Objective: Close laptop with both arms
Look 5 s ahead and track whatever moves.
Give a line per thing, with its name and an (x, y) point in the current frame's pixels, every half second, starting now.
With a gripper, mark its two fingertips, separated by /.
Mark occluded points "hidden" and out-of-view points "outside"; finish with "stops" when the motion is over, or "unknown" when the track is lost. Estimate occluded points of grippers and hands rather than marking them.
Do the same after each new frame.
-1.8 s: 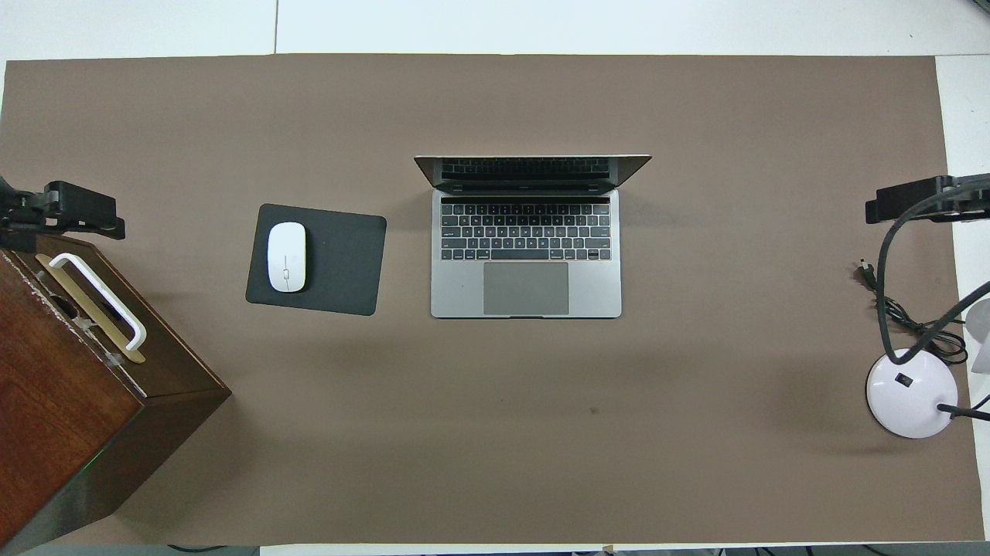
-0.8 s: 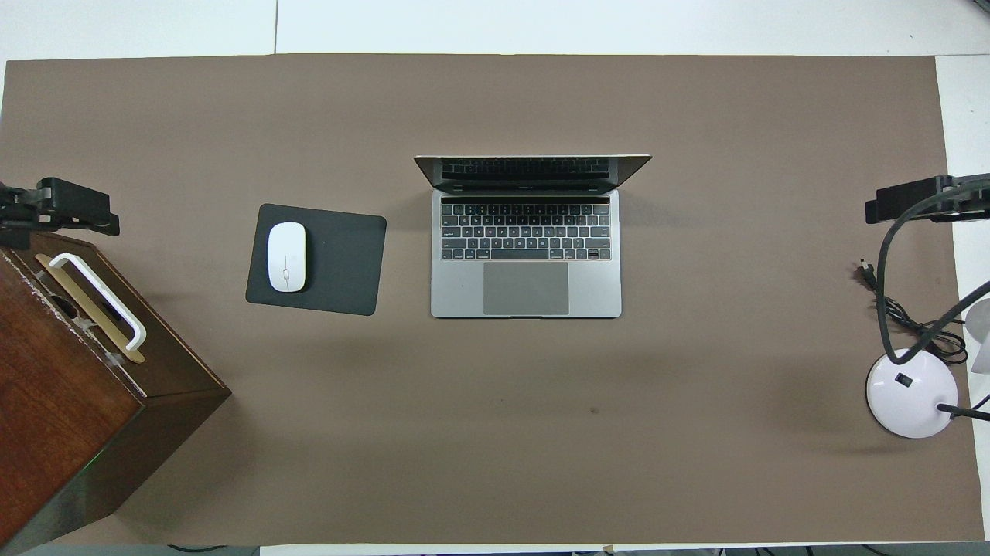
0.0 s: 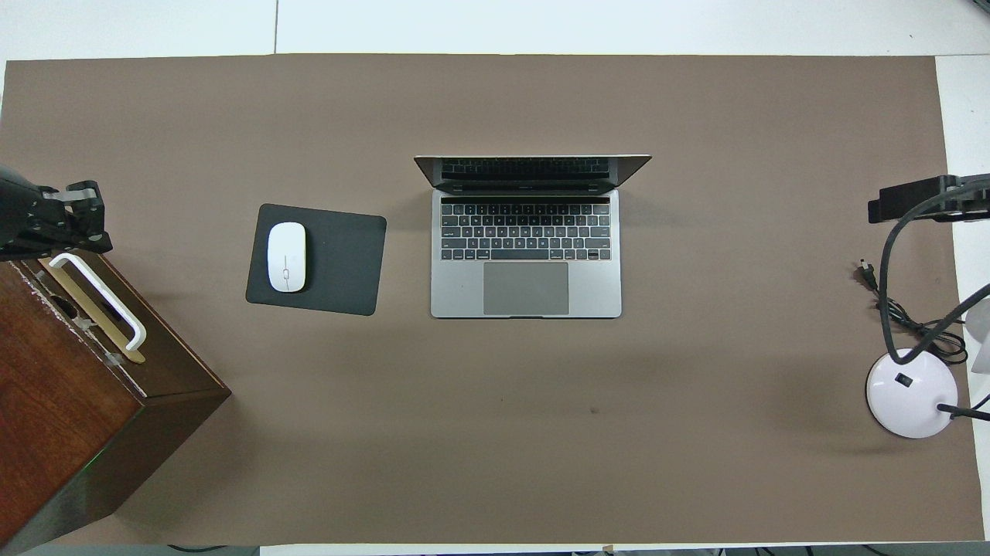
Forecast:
robot's left gripper: (104, 243)/(104, 243) (191, 251)/(190, 251) (231, 232)/(231, 233) (268, 248)/(268, 249) (328, 262)/(328, 262) (368, 264)/(368, 264) (401, 278)/(401, 279) (420, 277)/(420, 278) (443, 283)/(443, 283) stops
robot's right gripper: (964, 209)/(875, 211) (924, 211)/(890, 212) (890, 178)/(889, 178) (806, 135)/(805, 135) (727, 103)/(727, 103) (647, 96)/(646, 96) (586, 79)/(586, 79) (551, 70)/(550, 70) (527, 71)/(527, 71) (530, 87)/(529, 87) (531, 96)/(530, 96)

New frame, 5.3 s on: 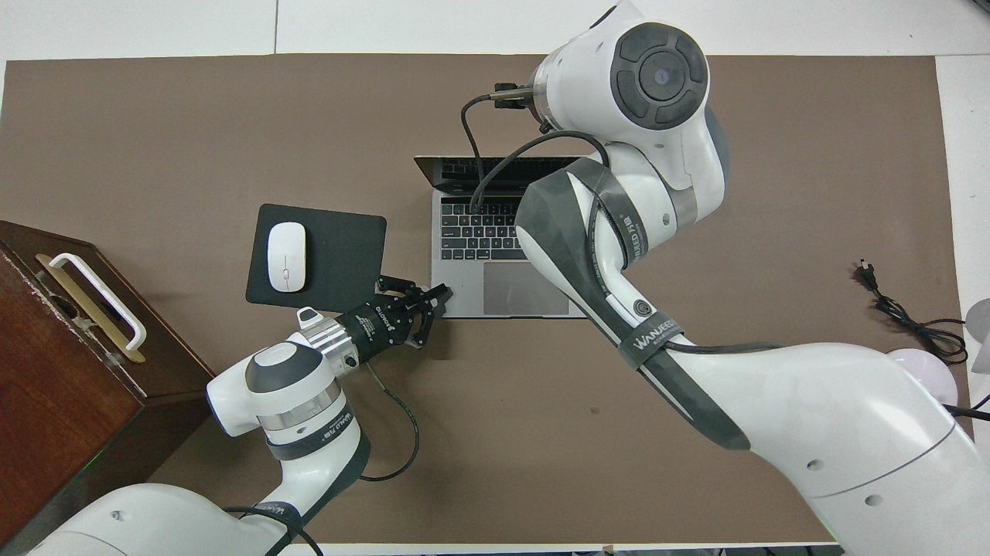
robot's right gripper: (530, 99)/(529, 99) (533, 121)/(532, 121) (509, 147)/(509, 147) (512, 161)/(512, 161) (515, 173)/(514, 173) (513, 186)/(513, 186) (511, 207)/(510, 207) (511, 214)/(511, 214) (510, 223)/(510, 222) (510, 226)/(510, 226) (511, 232)/(510, 232)

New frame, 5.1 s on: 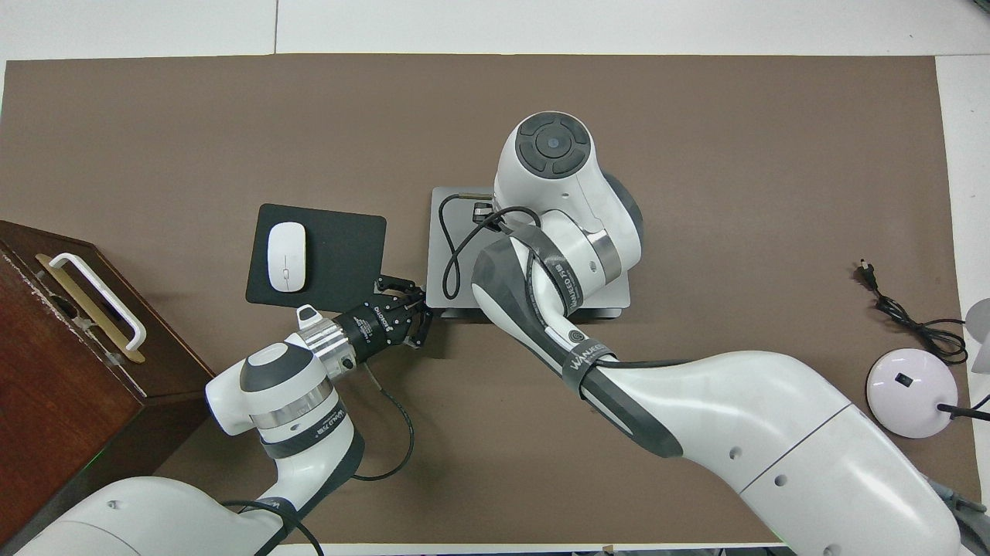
robot's left gripper: (442, 282)/(442, 283) (442, 281)/(442, 282) (434, 276)/(434, 276) (434, 275)/(434, 275) (426, 270)/(427, 271) (411, 261)/(412, 262) (402, 248)/(402, 248) (399, 227)/(399, 227) (379, 180)/(379, 180) (329, 111)/(329, 112) (208, 58)/(208, 59)
robot's right gripper: (510, 234)/(510, 234) (510, 234)/(510, 234) (508, 224)/(508, 224) (510, 200)/(509, 200) (539, 173)/(539, 173) (611, 138)/(611, 138) (709, 124)/(708, 124) (797, 135)/(797, 135) (849, 169)/(848, 170) (934, 182)/(864, 194) outside/(889, 218)

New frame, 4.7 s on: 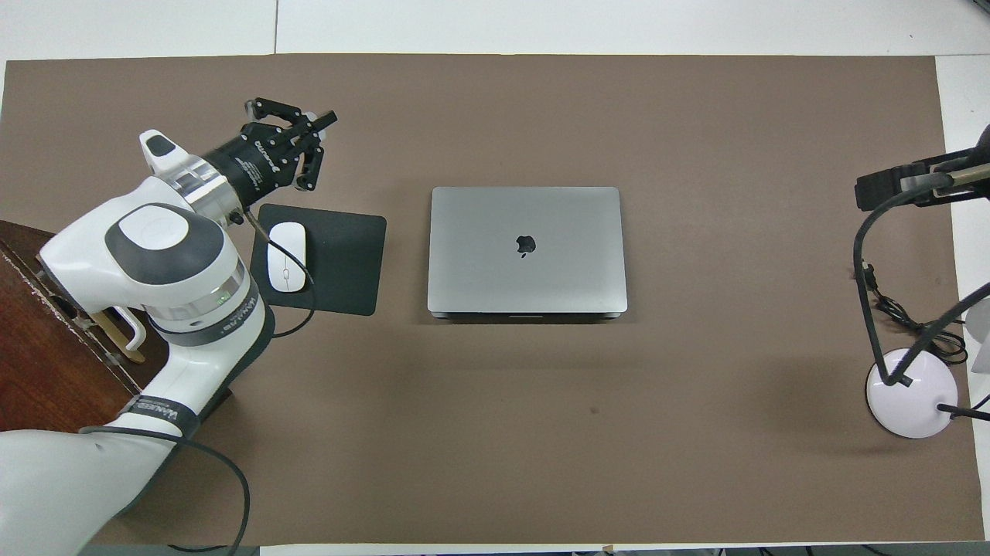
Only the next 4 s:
robot's left gripper: (274, 80)/(274, 81) (182, 55)/(182, 55) (126, 101)/(126, 101) (71, 200)/(70, 201) (83, 265)/(62, 279) (104, 237)/(36, 279) (98, 234)/(27, 268) (108, 240)/(28, 258) (99, 230)/(19, 252)
robot's right gripper: (966, 188)/(865, 204) outside/(893, 235) (978, 240)/(881, 252) outside/(893, 252) stops

